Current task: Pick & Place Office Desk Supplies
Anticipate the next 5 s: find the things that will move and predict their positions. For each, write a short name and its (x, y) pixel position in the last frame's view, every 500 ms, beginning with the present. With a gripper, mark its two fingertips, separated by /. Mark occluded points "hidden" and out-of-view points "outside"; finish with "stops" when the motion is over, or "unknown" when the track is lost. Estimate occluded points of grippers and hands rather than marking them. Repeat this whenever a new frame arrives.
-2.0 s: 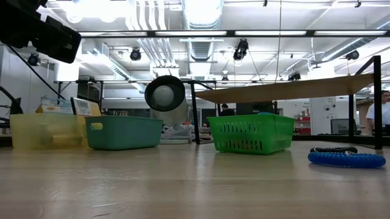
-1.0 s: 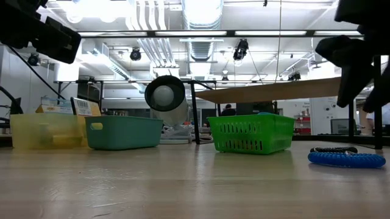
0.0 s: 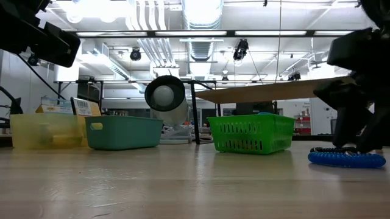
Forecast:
black coiled wrist band: (334, 151) (331, 151) (332, 151) (330, 148) (295, 114) (215, 54) (156, 81) (123, 86) (111, 89) hidden hidden
robot's left gripper: (66, 49)/(44, 40) (66, 49)/(44, 40) (66, 49)/(44, 41) (65, 51)/(43, 42) (64, 57)/(41, 50) (64, 57)/(41, 50) (61, 67)/(39, 61) (60, 70)/(38, 65) (59, 72)/(37, 67) (58, 76)/(36, 71) (58, 76)/(36, 71)
robot's right gripper: (356, 151)/(336, 147) (354, 173)/(338, 167) (340, 166)/(334, 164) (328, 157)/(327, 157) (288, 111)/(288, 111) (206, 42)/(207, 42) (141, 66)/(142, 67) (111, 75)/(112, 75) (103, 81)/(104, 81) (111, 103)/(113, 103) (109, 106)/(118, 106)

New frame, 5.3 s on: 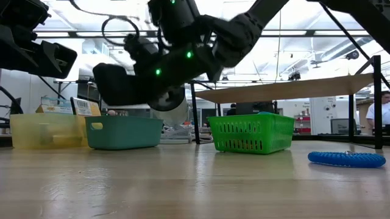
blue coiled wrist band: (347, 160) (347, 160) (347, 160) (347, 160) (347, 160) (347, 160) (349, 159) (343, 139) (285, 28) (224, 19) (173, 49)
robot's left gripper: (58, 75)/(36, 71) (58, 76)/(35, 72) (57, 79)/(34, 75) (56, 82)/(33, 79) (55, 83)/(33, 80) (55, 83)/(33, 80) (55, 83)/(33, 80) (55, 83)/(33, 80) (55, 84)/(32, 81) stops
robot's right gripper: (109, 100)/(118, 100) (152, 70)/(157, 70) (286, 9)/(282, 21) (350, 84)/(344, 88) (354, 154)/(348, 152) (344, 167)/(339, 164) (343, 169)/(342, 168) (337, 157)/(337, 157) (270, 23)/(270, 24) outside (163, 47)/(163, 48)

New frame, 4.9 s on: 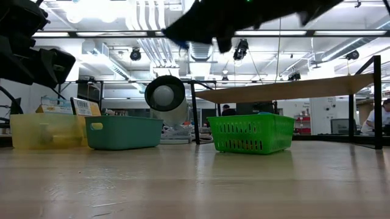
blue coiled wrist band: (177, 38) (158, 93) (136, 111) (135, 115) hidden hidden hidden hidden hidden hidden hidden
robot's right gripper: (166, 34)/(167, 35) (145, 85)/(146, 86) (123, 106)/(124, 106) (123, 111)/(124, 111) (118, 111)/(125, 111) (118, 95)/(126, 97) (184, 42)/(188, 49) (334, 7)/(334, 23) outside outside outside

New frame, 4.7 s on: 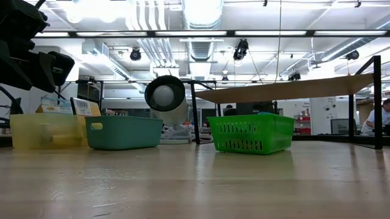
purple coiled wrist band: hidden hidden hidden hidden hidden (316, 6) (241, 21) (183, 48) (136, 73) (131, 96) (126, 114)
robot's right gripper: outside outside outside outside outside outside (237, 16)/(237, 17) (177, 41)/(178, 42) (128, 67)/(129, 68) (120, 105)/(121, 105) (123, 110)/(124, 111)

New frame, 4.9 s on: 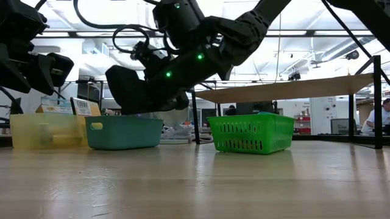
robot's right gripper: (123, 110)/(124, 111) (117, 109)/(125, 110) (115, 109)/(126, 110) (122, 101)/(133, 102) (121, 80)/(131, 81) (119, 17)/(128, 21) (160, 2)/(163, 4) (198, 18)/(198, 18) (230, 56)/(230, 56) (234, 81)/(238, 86) (241, 103)/(244, 107)

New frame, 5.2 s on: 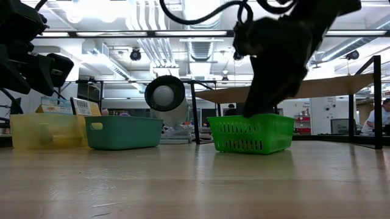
bright green slotted basket: (252, 134) (254, 134) (243, 133) (248, 114) (264, 70) (296, 35) (320, 25) (327, 47) (333, 64) (336, 61) (338, 63)
robot's right gripper: (244, 116)/(247, 119) (249, 127)/(251, 128) (249, 127)/(249, 127) (254, 95)/(254, 95) (276, 48)/(276, 48) (313, 3)/(313, 3) outside (344, 28)/(344, 28) (347, 54)/(347, 54) (347, 45)/(347, 45) (351, 54)/(351, 54)

